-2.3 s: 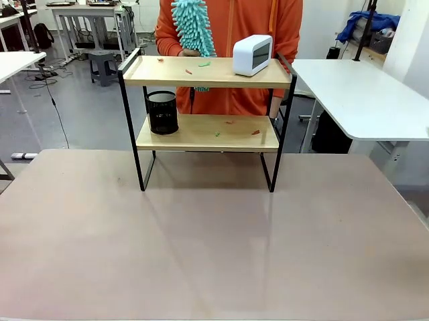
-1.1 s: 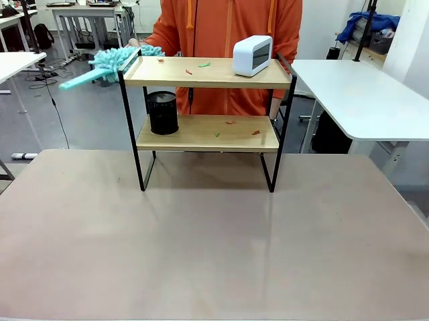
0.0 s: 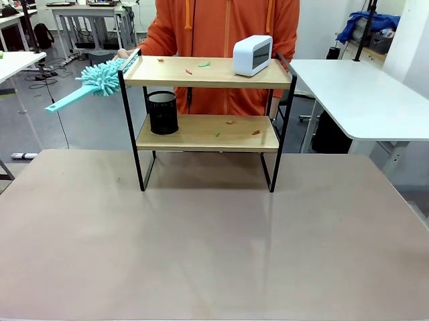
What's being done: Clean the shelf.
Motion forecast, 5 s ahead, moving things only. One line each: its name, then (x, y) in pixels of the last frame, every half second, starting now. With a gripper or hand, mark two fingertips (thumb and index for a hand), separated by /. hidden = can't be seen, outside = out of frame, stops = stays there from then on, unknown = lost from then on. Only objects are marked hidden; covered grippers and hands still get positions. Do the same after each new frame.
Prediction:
turquoise microfiber duster: (99, 81) (98, 78) (98, 80) (99, 81) (100, 78) (92, 81) (50, 111) (18, 145) (17, 165) stops
hand on the left: (121, 51)/(113, 62) (121, 49)/(112, 59) (121, 50)/(112, 60) (121, 50)/(113, 60) (121, 48)/(115, 58) (128, 55)/(124, 64) (163, 96)/(158, 105) (187, 128)/(182, 136) outside outside outside
hand on the right: (267, 132)/(271, 143) (267, 132)/(271, 143) (267, 132)/(271, 143) (267, 132)/(271, 143) (268, 134)/(271, 144) (269, 135)/(272, 145) (271, 136)/(274, 146) (271, 137)/(275, 147) (269, 139)/(274, 149) (272, 66)/(286, 76) (271, 37)/(281, 28)
robot's left gripper: (2, 56)/(17, 91) (34, 68)/(45, 101) (74, 70)/(82, 103) (81, 78)/(86, 97) (81, 79)/(86, 96) (84, 86)/(85, 91) (50, 87)/(51, 91) outside outside stops

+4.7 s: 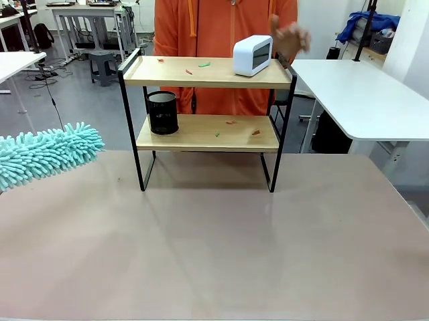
turquoise microfiber duster: (15, 166) (15, 166) (15, 166) (7, 100) (16, 70) (26, 40) (50, 13) (97, 18) (127, 39) (139, 56) (143, 68)
white digital clock: (253, 56) (251, 51) (247, 10) (226, 8) (223, 9) (221, 9) (229, 7) (245, 5) (254, 5) (257, 5) (259, 5)
thin red paper scrap: (189, 72) (189, 72) (189, 72) (189, 72) (189, 72) (189, 72) (189, 72) (189, 72) (189, 72) (189, 72) (211, 102)
green paper scrap: (204, 65) (204, 65) (204, 65) (204, 65) (204, 65) (204, 65) (204, 65) (204, 65) (204, 65) (204, 65) (229, 123)
hand on the right: (273, 16)/(295, 26) (269, 51)/(271, 29) (249, 3)/(244, 1) (223, 0)/(216, 1) (220, 0)/(213, 1) (217, 0)/(210, 1) (225, 0)/(218, 0) (243, 0)/(236, 0) (252, 0)/(245, 0) (255, 0)/(248, 0) (256, 0)/(249, 0)
robot's left gripper: outside outside outside outside outside (0, 38)/outside (2, 27)/outside (89, 22)/(84, 24) (119, 58)/(114, 59) (129, 71)/(125, 72) (149, 76)/(145, 77)

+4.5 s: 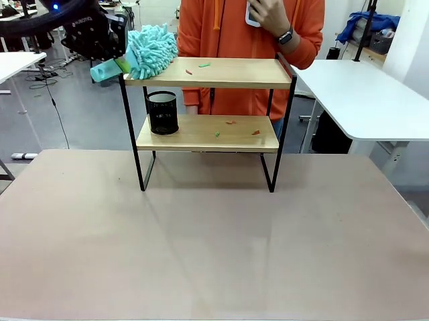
turquoise microfiber duster: (139, 56) (143, 68) (146, 81) (139, 79) (81, 19) (23, 37) (4, 59) (7, 67) (9, 71) (12, 72) (18, 78)
white digital clock: (257, 5) (259, 5) (260, 5) (261, 6) (262, 6) (260, 8) (258, 23) (255, 45) (254, 54) stops
black mesh pen holder: (163, 113) (163, 113) (163, 113) (163, 113) (163, 113) (163, 113) (163, 113) (163, 113) (165, 110) (187, 80) (214, 37)
small orange paper scrap: hidden hidden (227, 224) (227, 229) (227, 233) stops
thin red paper scrap: (189, 72) (211, 102) (232, 131) (241, 143) stops
green paper scrap: (204, 65) (229, 123) (254, 181) (265, 216) (265, 225) stops
hand on the left: (197, 127)/(192, 136) outside outside outside (200, 128)/(194, 137) (199, 128)/(194, 137) (194, 117)/(186, 123) (186, 100)/(174, 99) (180, 95)/(152, 91) (200, 72)/(171, 69) (224, 30)/(208, 27)
hand on the right: (255, 0)/(248, 0) (256, 0)/(249, 0) (257, 0)/(250, 0) (257, 0)/(250, 0) (258, 0)/(251, 0) (257, 9)/(251, 1) (255, 18)/(247, 9) (252, 27)/(241, 21) (282, 89)/(283, 101) (276, 136)/(279, 148) (268, 133)/(271, 143)
robot's left gripper: (129, 71)/(125, 72) (149, 76)/(145, 77) (122, 83)/(120, 85) (54, 69)/(56, 74) (16, 15)/(18, 21) outside (15, 90)/(13, 94) outside outside outside outside

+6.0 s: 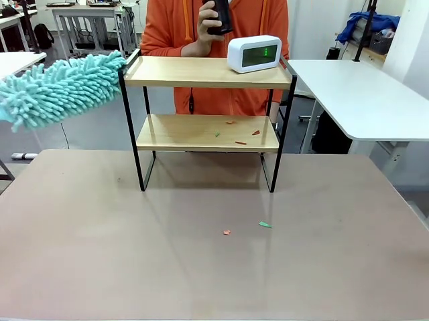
turquoise microfiber duster: (37, 99) (15, 99) (20, 130) (46, 131) (72, 132) (99, 129) (127, 125) (155, 121) (173, 123) (189, 126) (193, 143)
black mesh pen holder: (217, 16) (227, 17) (253, 17) (261, 16) (269, 15) (264, 15) (256, 15) (248, 15) stops
thin red paper scrap: (241, 143) (241, 143) (241, 143) (241, 143) (241, 143) (241, 143) (241, 143) (241, 143) (241, 143) (241, 143) (242, 165)
wide red paper scrap: (255, 132) (255, 132) (255, 132) (255, 132) (255, 132) (255, 132) (255, 132) (255, 132) (255, 132) (255, 132) (257, 156)
hand on the left: (227, 7)/(214, 4) (237, 9)/(224, 7) (263, 8)/(255, 4) (271, 8)/(262, 5) (279, 8)/(270, 5) (274, 7)/(265, 5) (266, 6)/(257, 4) (258, 6)/(248, 3) stops
hand on the right: (267, 134)/(270, 144) (269, 134)/(273, 144) (278, 139)/(280, 152) (281, 142)/(284, 153) (284, 146)/(288, 155) (283, 145)/(287, 154) (280, 142)/(284, 154) (278, 140)/(281, 153) stops
robot's left gripper: outside outside outside outside (4, 150)/(7, 149) (46, 150)/(47, 149) (101, 150)/(100, 149) (130, 142)/(127, 142) (152, 139)/(149, 139) (169, 144)/(166, 143) (178, 154)/(176, 154)

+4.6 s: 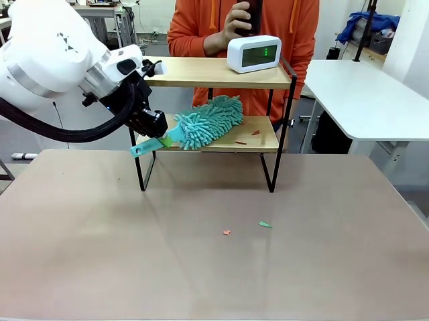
turquoise microfiber duster: (192, 127) (193, 147) (186, 164) (153, 163) (97, 130) (30, 94) (22, 91) (15, 86) (8, 82) (5, 37) (19, 18)
black mesh pen holder: (249, 17) (249, 18) (249, 19) (249, 19) (249, 19) (247, 20) (245, 21) (216, 55) (180, 98) (176, 105) (172, 110)
thin red paper scrap: (241, 143) (242, 170) (243, 191) hidden (243, 191) stops
wide red paper scrap: (255, 132) (258, 162) (257, 192) (249, 211) stops
hand on the left: (259, 8)/(249, 5) (259, 9)/(250, 6) (259, 9)/(250, 7) (259, 10)/(250, 8) (259, 10)/(249, 8) (258, 11)/(248, 9) (256, 14)/(245, 13) (228, 48)/(208, 48) (194, 90)/(164, 92) (191, 95)/(166, 90) (188, 99)/(168, 89)
robot's left gripper: (172, 146)/(169, 146) (178, 157)/(175, 156) (138, 177)/(137, 176) (110, 176)/(111, 174) (8, 156)/(12, 154) outside outside outside outside outside outside
robot's right gripper: outside outside outside outside outside outside outside outside outside outside (402, 90)/(410, 45)

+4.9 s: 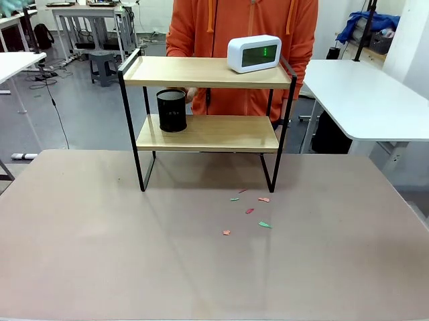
turquoise microfiber duster: (2, 2) (87, 82) (64, 39) (101, 78) (139, 118) (154, 132) (155, 130) (156, 127) (159, 128) (171, 131) (241, 94)
robot's left gripper: outside outside outside outside (49, 134)/(55, 138) (60, 121)/(65, 126) (63, 121)/(68, 126) (61, 119)/(66, 124) (60, 116)/(68, 124) (56, 89)/(72, 111) outside/(5, 62)
robot's right gripper: outside (344, 109)/(345, 67) (351, 101)/(353, 58) (314, 88)/(313, 42) (260, 117)/(254, 71) (260, 158)/(256, 114) (253, 160)/(249, 137) (254, 162)/(251, 146) (253, 160)/(252, 153) (256, 159)/(254, 152) (297, 125)/(298, 116)

